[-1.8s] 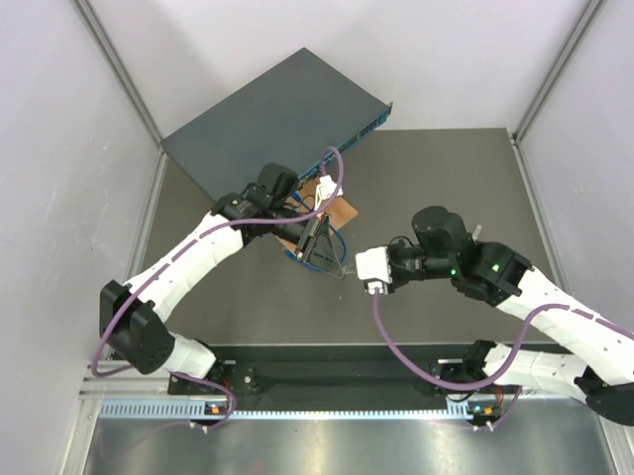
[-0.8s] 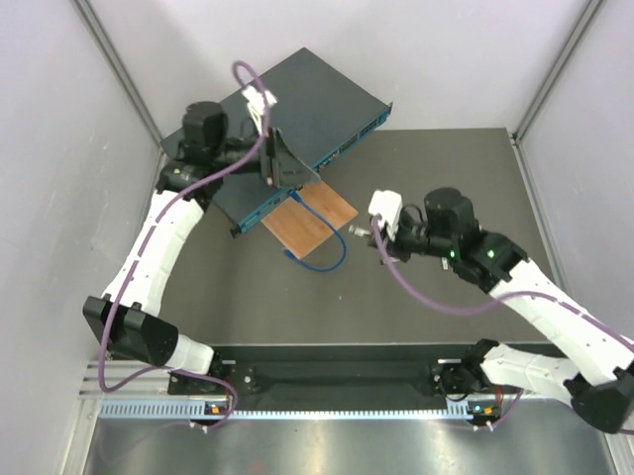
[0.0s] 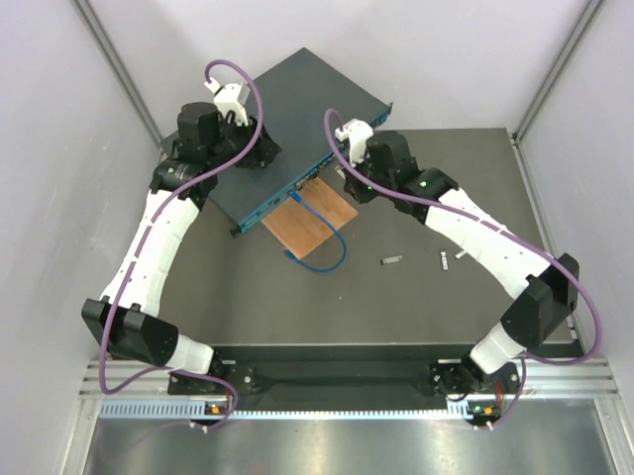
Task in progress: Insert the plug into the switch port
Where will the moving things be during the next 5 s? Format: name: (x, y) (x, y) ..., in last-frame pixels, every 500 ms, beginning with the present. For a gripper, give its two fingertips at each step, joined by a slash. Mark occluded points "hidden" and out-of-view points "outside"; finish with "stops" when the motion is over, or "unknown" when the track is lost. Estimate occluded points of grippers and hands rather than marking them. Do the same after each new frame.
small silver transceiver plug: (343, 174) (336, 171) (332, 170) (330, 168) (327, 166) hidden hidden (327, 165) stops
robot's right gripper: (347, 187)/(349, 185) (341, 185)/(344, 184) (336, 184)/(339, 182) (334, 182)/(337, 180) (331, 178)/(334, 177) (322, 176)/(330, 170) (342, 187)/(360, 172) (342, 182)/(348, 176) (332, 172)/(339, 167) (329, 170)/(337, 166) (327, 170)/(330, 168)

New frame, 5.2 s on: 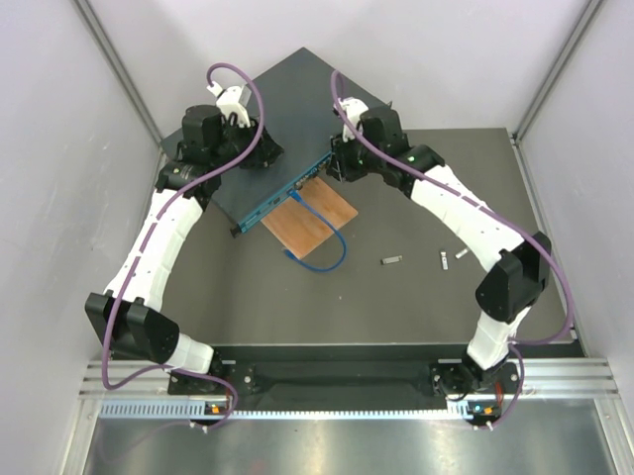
small silver transceiver plug: (391, 260) (391, 260) hidden hidden hidden (421, 207) (408, 169) hidden hidden hidden (392, 205)
robot's left gripper: (272, 150)/(283, 150) (269, 149)/(290, 150) (278, 152)/(297, 154) (279, 153)/(297, 155) (279, 152)/(297, 154) (275, 130)/(297, 134) (367, 154)/(386, 183) (381, 182)/(398, 201) (388, 182)/(400, 194) (393, 188)/(394, 189) (392, 228)/(392, 230)
robot's right gripper: (327, 171)/(333, 168) (374, 189)/(394, 171) (395, 254)/(400, 233) (385, 270)/(385, 251) (385, 259)/(385, 259) (418, 191)/(419, 190) (413, 156)/(414, 156) (413, 155)/(413, 155) (403, 165)/(403, 165) (400, 173)/(404, 177) (411, 213)/(429, 185)

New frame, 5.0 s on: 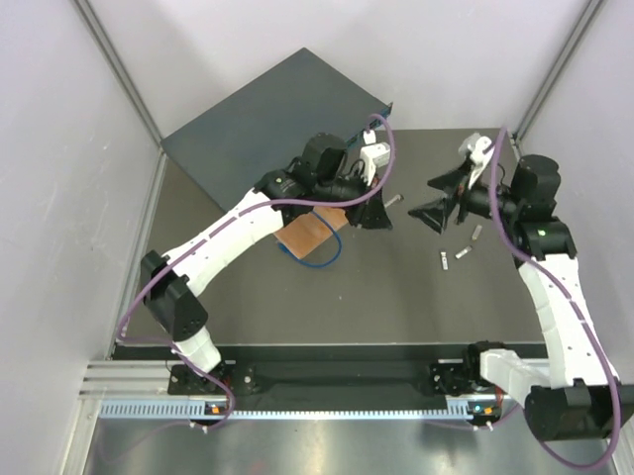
small silver transceiver plug: (392, 202) (390, 234) (388, 245) (387, 248) (381, 248) (371, 203) (353, 172) (346, 168) (340, 166) stops
robot's left gripper: (392, 225)/(393, 226) (384, 267)/(384, 268) (383, 273)/(384, 273) (383, 273)/(384, 273) (375, 241)/(385, 246) (307, 141)/(332, 151) (267, 140)/(288, 144) (273, 149)/(287, 150) stops
robot's right gripper: (410, 208)/(428, 183) (406, 259)/(404, 231) (396, 261)/(392, 240) (390, 248)/(389, 242) (391, 247)/(390, 243) (384, 217)/(385, 214) (358, 189)/(360, 187) (351, 180)/(354, 178) (346, 180)/(349, 179) (342, 180)/(345, 178) (340, 178)/(343, 176)

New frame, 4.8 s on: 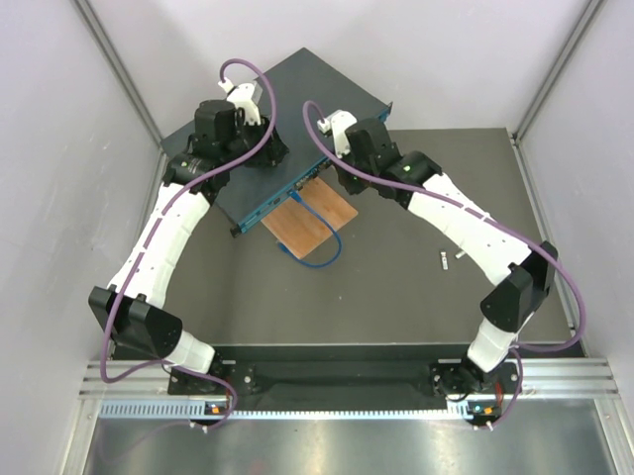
robot's right gripper: (342, 179)/(344, 178) (338, 175)/(341, 173) (333, 171)/(336, 169) (325, 175)/(336, 166) (348, 178)/(358, 170) (341, 173)/(346, 169) (335, 167)/(339, 165) (334, 167)/(335, 166) (332, 167)/(332, 167) (363, 177)/(374, 170) (437, 250)/(453, 243)

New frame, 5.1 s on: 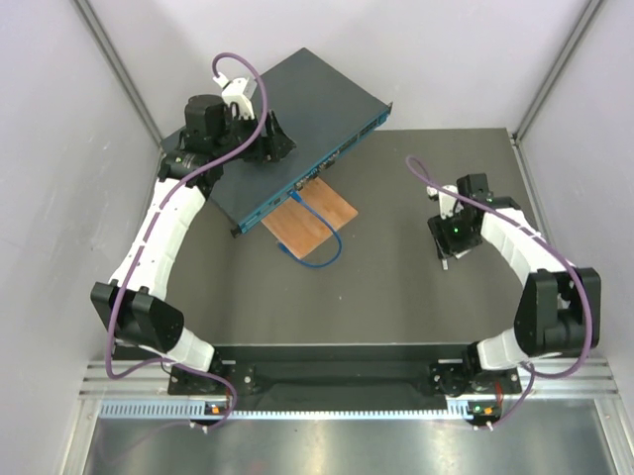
small silver transceiver plug: (444, 260) (444, 260) (444, 251) (442, 167) (400, 140) (396, 140) hidden hidden hidden (371, 232) (368, 257)
robot's left gripper: (271, 144)/(294, 144) (269, 143)/(293, 144) (267, 142)/(295, 144) (303, 132)/(321, 140) (368, 150)/(374, 169) (378, 160)/(392, 178) (379, 158)/(390, 173) (382, 158)/(386, 164) (380, 173)/(381, 175) (366, 236)/(366, 238) (367, 241)/(366, 243)
robot's right gripper: (441, 257)/(456, 251) (439, 260)/(450, 256) (441, 253)/(442, 253) (445, 143)/(446, 142) (406, 124)/(406, 124) (402, 125)/(403, 125) (388, 146)/(388, 146) (387, 150)/(387, 150) (387, 166)/(400, 157) (395, 219)/(404, 199) (386, 264)/(392, 241)

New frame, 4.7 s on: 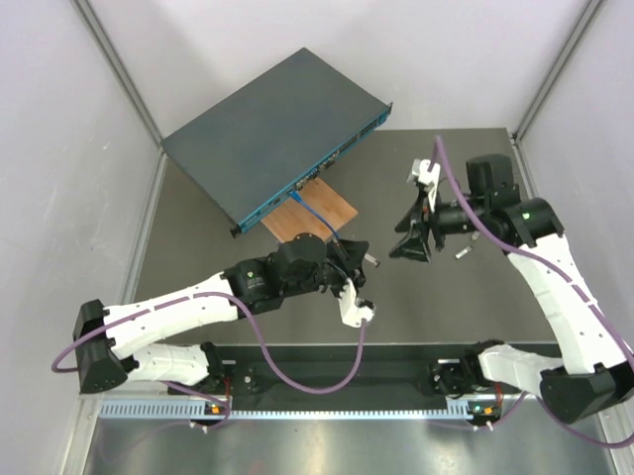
small silver transceiver plug: (369, 258) (367, 256) (365, 253) (375, 237) (391, 195) (370, 168) (352, 164) (344, 162) stops
robot's left gripper: (366, 246)/(366, 247) (367, 237)/(366, 238) (367, 235)/(367, 236) (368, 229)/(361, 243) (332, 167)/(346, 200) (284, 122)/(305, 124) (282, 132)/(293, 130) (283, 134)/(294, 133) stops
robot's right gripper: (389, 252)/(395, 231) (378, 261)/(384, 239) (367, 255)/(371, 242) (373, 245)/(373, 243) (399, 209)/(400, 208) (377, 177)/(378, 175) (355, 172)/(356, 170) (347, 172)/(349, 171) stops

